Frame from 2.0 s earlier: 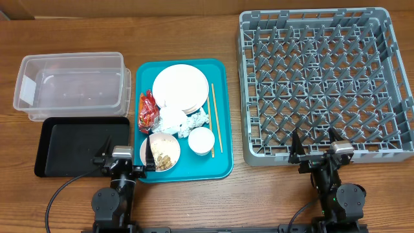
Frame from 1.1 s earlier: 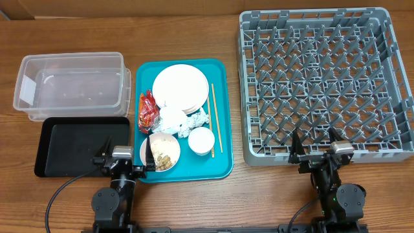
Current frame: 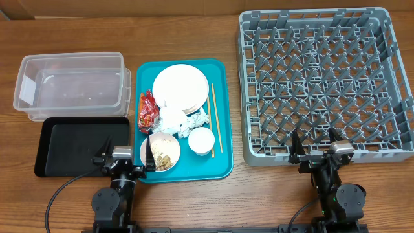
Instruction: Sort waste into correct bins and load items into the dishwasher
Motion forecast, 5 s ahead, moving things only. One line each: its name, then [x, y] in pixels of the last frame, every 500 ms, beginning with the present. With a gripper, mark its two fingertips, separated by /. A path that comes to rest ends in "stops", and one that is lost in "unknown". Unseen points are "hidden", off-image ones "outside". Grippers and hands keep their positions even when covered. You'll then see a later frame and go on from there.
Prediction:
robot's left gripper: [112, 137]/[147, 138] [112, 136]/[147, 138] [112, 135]/[148, 136] [122, 129]/[158, 138] [113, 108]/[153, 117] [127, 100]/[158, 105] [121, 112]/[148, 110] [126, 115]/[148, 113] [131, 117]/[151, 114] [128, 117]/[151, 113] [124, 123]/[147, 117]

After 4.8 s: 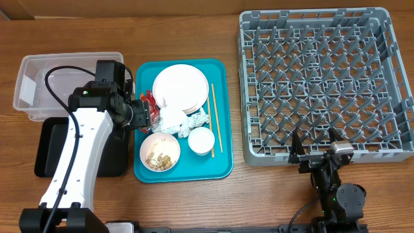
robot's left gripper: [124, 125]/[147, 120] [126, 121]/[147, 113] [131, 131]/[148, 122] [135, 131]/[150, 122] [137, 127]/[148, 120] [137, 133]/[150, 125] [138, 132]/[150, 124] [137, 131]/[150, 121] [139, 130]/[149, 122] [143, 126]/[146, 124] [143, 121]/[143, 121]

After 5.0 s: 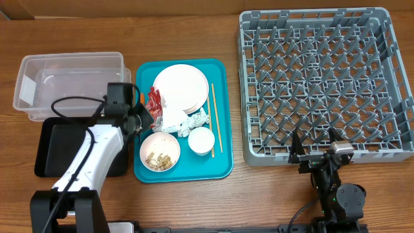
red snack wrapper: [153, 108] [137, 71] [99, 63] [69, 74] [75, 92] [83, 100] stops
white paper napkin: [169, 118] [169, 118] [169, 118] [169, 118] [169, 118] [169, 118] [169, 118] [169, 118] [168, 119] [163, 115] [147, 89]
robot's left gripper: [143, 121]/[143, 121] [130, 84]/[130, 84] [78, 84]/[78, 84] [68, 99]/[68, 99] [49, 104]/[52, 90] [50, 81]/[62, 60] [130, 90]/[152, 78] [148, 111]/[178, 110] [151, 122]/[178, 122] [165, 123]/[165, 123] [154, 96]/[154, 96]

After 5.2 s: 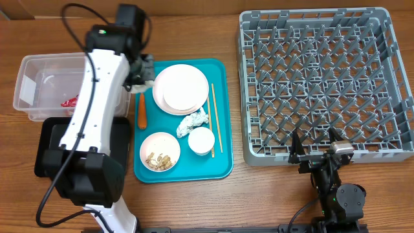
white paper napkin: [140, 79] [85, 67] [52, 75] [61, 85] [63, 88] stops
robot's left gripper: [138, 81]/[138, 81] [81, 67]/[81, 66] [48, 76]/[48, 76] [40, 89]/[56, 76] [44, 82]/[71, 63] [110, 80]/[136, 71] [158, 89]/[190, 90] [175, 108]/[200, 111] [176, 113]/[200, 116] [173, 119]/[194, 122] [182, 122]/[202, 126]

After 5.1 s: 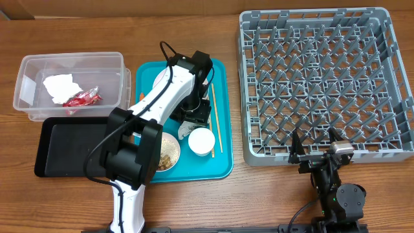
twisted crumpled white napkin: [193, 123] [194, 124] [200, 125] [200, 126] [198, 129] [197, 128] [187, 115] [176, 100] [113, 82] [97, 69] [99, 79]
wooden chopstick: [210, 122] [210, 122] [213, 122] [220, 121] stops
robot's left gripper: [183, 123]/[201, 126] [183, 123]/[199, 126] [190, 124]/[192, 125] [182, 124]/[195, 127] [183, 131]/[195, 133] [187, 132]/[187, 132] [186, 123]/[186, 123] [166, 99]/[166, 99] [105, 82]/[105, 82] [92, 72]/[92, 72] [88, 81]/[97, 75]

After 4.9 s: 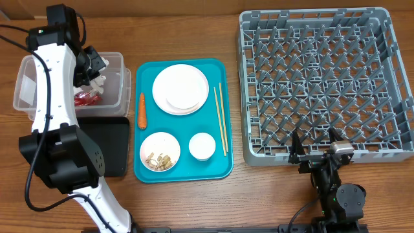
twisted crumpled white napkin: [97, 77] [107, 88] hidden hidden [107, 88] stops
robot's left gripper: [92, 79]/[94, 77] [92, 82]/[107, 73] [113, 92]/[131, 85] [148, 114]/[165, 112] [148, 128]/[181, 122] [162, 122]/[172, 120] [166, 124]/[178, 122] [154, 121]/[165, 119] [135, 107]/[145, 106] [132, 115]/[153, 112] [136, 116]/[154, 113]

